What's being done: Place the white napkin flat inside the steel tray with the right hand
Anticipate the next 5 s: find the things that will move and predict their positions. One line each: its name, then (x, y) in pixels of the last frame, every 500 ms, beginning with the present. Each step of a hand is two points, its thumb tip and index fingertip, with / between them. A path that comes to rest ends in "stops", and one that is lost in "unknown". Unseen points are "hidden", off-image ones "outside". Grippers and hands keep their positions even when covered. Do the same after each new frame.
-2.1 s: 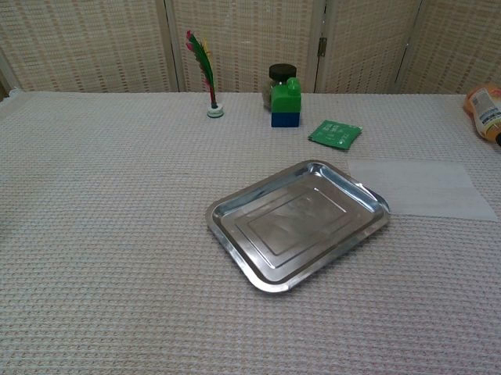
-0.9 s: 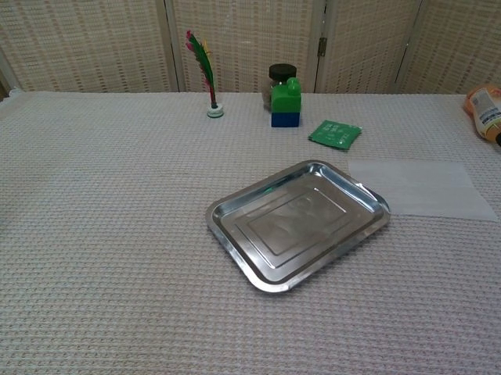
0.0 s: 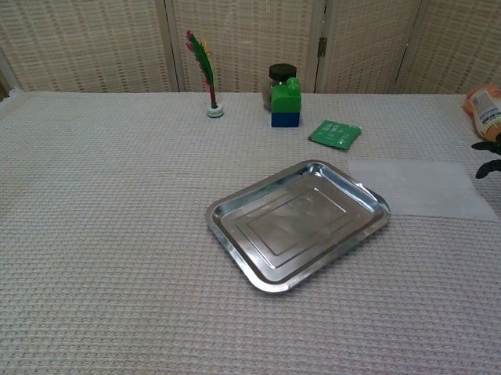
white napkin: (419, 188) (419, 188) (419, 188) (420, 187) (426, 182) (438, 168) (422, 132) (354, 132) (279, 181) (304, 216) (315, 220)
right robot hand: (499, 216)/(478, 177) (499, 216)/(466, 182) (495, 211)/(454, 180) (494, 210)/(452, 187) (489, 206)/(460, 194) (487, 165)/(474, 157) (479, 93)/(468, 85) (412, 73)/(396, 68) (323, 123)/(309, 120) (341, 150)/(333, 158) (374, 188)/(323, 144)

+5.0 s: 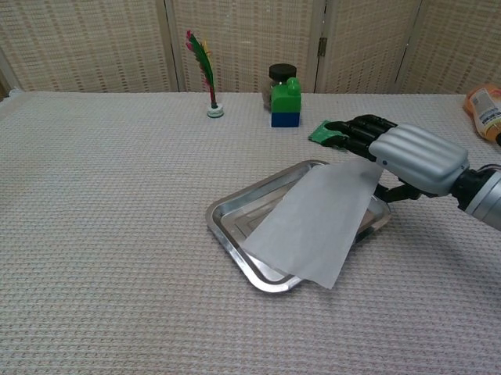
white napkin: (315, 220) (319, 227) (315, 232) (330, 232) (319, 233) (305, 228) (300, 225) (299, 226) (299, 226) (298, 226) (294, 224)
right robot hand: (374, 188)/(323, 144) (385, 209)/(332, 169) (377, 216)/(308, 172) (392, 195)/(331, 164) (385, 204)/(324, 168) (382, 207)/(317, 167) (393, 214)/(318, 168) (422, 243)/(337, 188) (453, 273)/(363, 213) (450, 273)/(370, 217) (432, 283)/(353, 228)

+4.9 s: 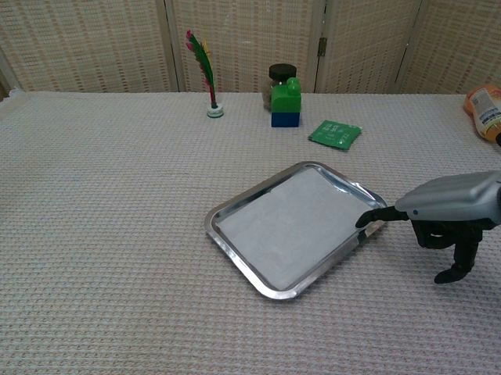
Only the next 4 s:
right robot hand: (436, 280)/(357, 226) (440, 264)/(364, 202) (482, 205)/(412, 126) (499, 225)/(424, 138) (378, 245)/(303, 180) (315, 277)/(259, 218) (327, 283)/(266, 229) (338, 252)/(275, 189) outside

